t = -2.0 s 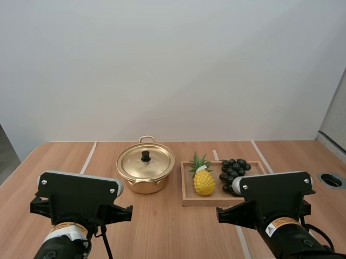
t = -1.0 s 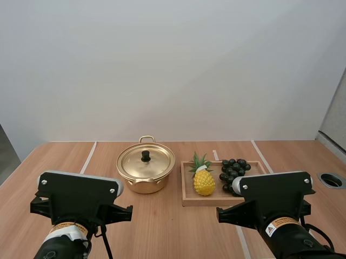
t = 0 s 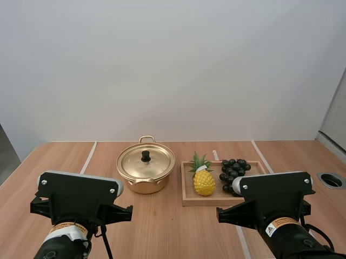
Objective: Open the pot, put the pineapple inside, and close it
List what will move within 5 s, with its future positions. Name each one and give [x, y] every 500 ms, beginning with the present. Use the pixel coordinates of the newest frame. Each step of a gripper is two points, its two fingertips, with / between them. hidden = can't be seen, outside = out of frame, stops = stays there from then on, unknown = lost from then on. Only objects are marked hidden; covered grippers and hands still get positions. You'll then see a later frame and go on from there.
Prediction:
robot's left gripper: [94, 186]/[94, 186] [89, 185]/[100, 186] [76, 184]/[112, 186] [32, 85]/[88, 91] [36, 35]/[89, 44] [106, 89]/[135, 100] [124, 127]/[142, 139] [136, 143]/[153, 153] [133, 144]/[147, 158] [137, 146]/[150, 159] [140, 145]/[154, 157]
robot's right gripper: [248, 194]/[248, 194] [248, 194]/[248, 194] [233, 194]/[265, 192] [254, 132]/[296, 123] [247, 99]/[287, 95] [204, 123]/[234, 123] [199, 138]/[227, 137] [199, 139]/[227, 137] [199, 139]/[227, 136] [199, 137]/[228, 134] [200, 134]/[229, 132]

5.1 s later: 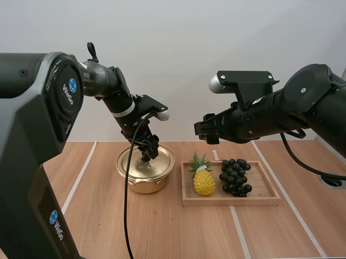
gold pot lid with black knob: [146, 161] [146, 161] [146, 161] [146, 160] [145, 153] [144, 126] hidden hidden hidden hidden hidden
robot's left gripper: [141, 144]/[155, 156] [142, 145]/[156, 157] [143, 150]/[156, 162] [138, 152]/[151, 164] [141, 154]/[146, 158] [140, 102]/[146, 107] outside outside outside outside outside
robot's right gripper: [200, 134]/[229, 132] [200, 135]/[229, 132] [200, 135]/[229, 132] [200, 135]/[229, 133] [200, 135]/[228, 133] [200, 135]/[228, 133] [200, 135]/[229, 133] [203, 137]/[231, 136] [191, 155]/[215, 156] [193, 172]/[216, 171] [193, 178]/[215, 177]

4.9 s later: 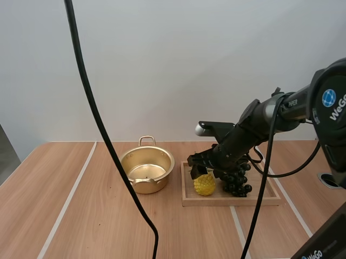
yellow toy pineapple: [203, 176] [203, 176] [202, 175] [202, 160] [178, 131] [155, 137] [150, 152] [150, 162] [151, 165] [150, 167] [149, 168]
robot's right gripper: [193, 176]/[215, 175] [193, 182]/[214, 180] [192, 180]/[211, 178] [192, 164]/[211, 162] [174, 128]/[192, 123] [149, 149]/[161, 137] [148, 164]/[158, 151] [149, 173]/[158, 157] [150, 173]/[159, 158] [149, 168]/[160, 151] [159, 120]/[175, 107]

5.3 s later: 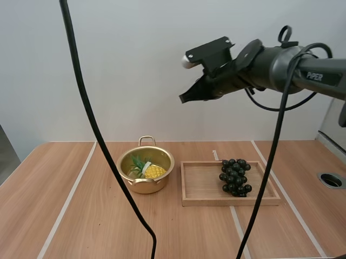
robot's left gripper: outside outside outside outside outside outside outside outside outside outside outside/[123, 5]
robot's right gripper: [198, 92]/[199, 92] [225, 71]/[225, 71] [225, 67]/[225, 67] [227, 64]/[227, 64] [227, 63]/[227, 63] [227, 63]/[227, 63] [227, 63]/[227, 63] [227, 63]/[227, 63] [227, 63]/[227, 63] [223, 74]/[223, 74] [226, 72]/[226, 72]

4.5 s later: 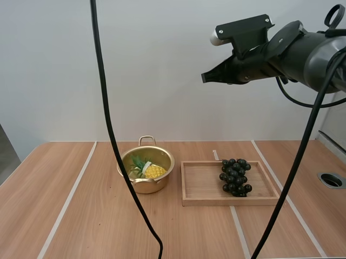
gold pot lid with black knob: hidden [121, 14] [125, 50] [132, 86] [142, 122] [145, 143] [145, 148] [145, 149] [145, 153] [145, 157] [145, 160]
robot's left gripper: outside outside/[123, 5] [116, 18]/[128, 22] [126, 86]/[135, 90] [138, 121]/[145, 125] [141, 142]/[147, 145] [141, 141]/[147, 144] [141, 149]/[147, 152] [142, 150]/[147, 153] [142, 149]/[148, 152] [141, 156]/[147, 159]
robot's right gripper: [223, 74]/[223, 74] [226, 72]/[226, 72] [235, 63]/[235, 63] [246, 81]/[246, 81] [243, 86]/[243, 86] [243, 88]/[243, 88] [243, 88]/[243, 88] [242, 91]/[242, 91] stops

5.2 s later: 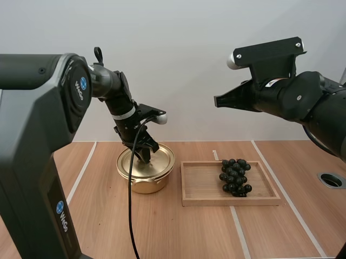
robot's left gripper: [141, 157]/[147, 160] [140, 156]/[149, 161] [136, 150]/[152, 159] [132, 50]/[159, 59] outside/[133, 9] [71, 60]/[116, 72] outside/[57, 118] [54, 163]/[93, 159] [55, 188]/[93, 185] [57, 183]/[94, 181] [77, 170]/[113, 169]
robot's right gripper: [242, 91]/[242, 91] [242, 91]/[242, 91] [242, 91]/[242, 91] [243, 94]/[243, 94] [243, 97]/[243, 97] [239, 103]/[239, 103] [238, 101]/[238, 101] [260, 166]/[260, 166] [262, 172]/[262, 172] stops

